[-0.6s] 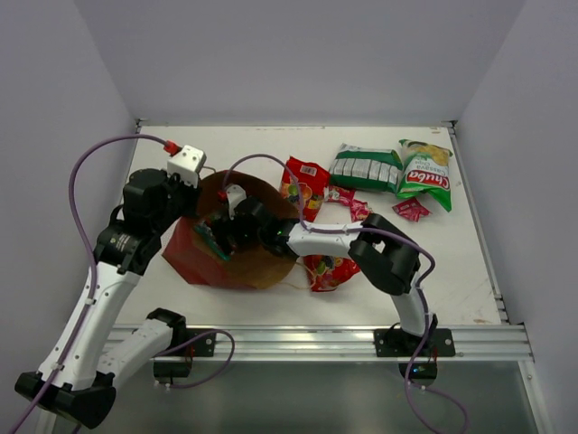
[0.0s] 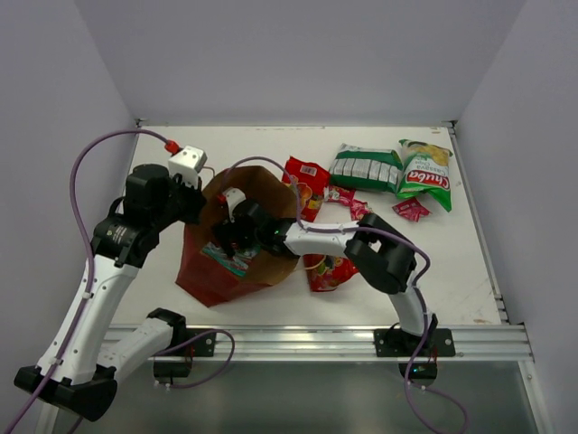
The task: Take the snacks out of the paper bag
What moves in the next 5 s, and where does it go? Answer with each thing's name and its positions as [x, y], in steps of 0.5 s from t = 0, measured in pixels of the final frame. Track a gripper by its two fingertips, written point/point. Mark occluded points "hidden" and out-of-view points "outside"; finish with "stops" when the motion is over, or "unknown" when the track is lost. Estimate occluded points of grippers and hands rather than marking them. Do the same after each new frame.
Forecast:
red and brown paper bag: [237, 236] [236, 238] [236, 240] [233, 233] [220, 224] [213, 213] [216, 206] [224, 191] [233, 176] stops
teal candy packet: [231, 254] [237, 250] [244, 246] [240, 219] [255, 193] [325, 214] [349, 220] stops
large red fruit candy bag: [331, 263] [331, 263] [331, 263] [331, 263] [331, 263] [344, 267] [350, 269] stops
small pink snack packet: [362, 213] [363, 214] [365, 215] [365, 215] hidden [368, 217] [379, 211] hidden hidden [387, 208] [387, 208]
robot's left gripper: [206, 200]/[206, 200] [204, 201]/[204, 201] [199, 200]/[199, 200] [194, 199]/[194, 199] [175, 191]/[175, 191] [167, 183]/[167, 183] [174, 176]/[174, 176] [179, 162]/[179, 162] [186, 158]/[192, 157] [150, 140]/[184, 133] [96, 159]/[142, 153]
robot's right gripper: [222, 245]/[245, 226] [229, 237]/[230, 237] [240, 232]/[240, 232] [237, 214]/[237, 214] [251, 188]/[251, 188] [343, 175]/[344, 175] [375, 216]/[379, 217] [342, 212]/[372, 214] [350, 207]/[382, 205] [394, 183]/[432, 183] [470, 205]/[515, 205]

